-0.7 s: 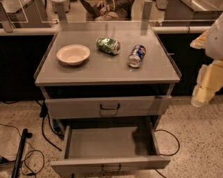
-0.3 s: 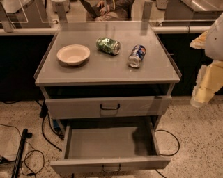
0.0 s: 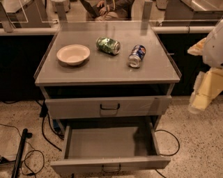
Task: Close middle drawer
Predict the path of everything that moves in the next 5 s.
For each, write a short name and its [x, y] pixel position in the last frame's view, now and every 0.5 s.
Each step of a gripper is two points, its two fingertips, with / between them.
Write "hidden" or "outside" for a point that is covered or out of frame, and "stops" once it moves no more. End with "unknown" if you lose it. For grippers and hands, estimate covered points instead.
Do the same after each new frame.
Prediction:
robot gripper with yellow fingers: [188, 52]/[192, 111] [176, 78]/[178, 129] [167, 100]/[168, 134] [159, 120]/[160, 132] [152, 132]/[153, 137] [146, 141]/[147, 146] [141, 149]/[141, 154] [143, 155]/[143, 160] [144, 161]/[145, 166] [146, 167]/[146, 172] [145, 168]/[145, 173]

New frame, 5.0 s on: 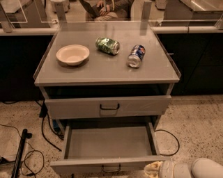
gray drawer with black handle: [110, 146] [110, 146] [110, 146] [110, 146] [110, 146] [110, 146] [110, 141] [110, 132] [109, 124] [109, 121] [109, 118]
robot gripper with yellow fingers: [145, 168]/[145, 173] [142, 169]/[143, 174] [139, 169]/[139, 174] [136, 169]/[136, 174] [136, 169]/[136, 174] [136, 169]/[136, 174] [134, 162]/[134, 171] [131, 152]/[130, 166] [128, 142]/[126, 161] [129, 134]/[126, 153] [133, 127]/[129, 161]

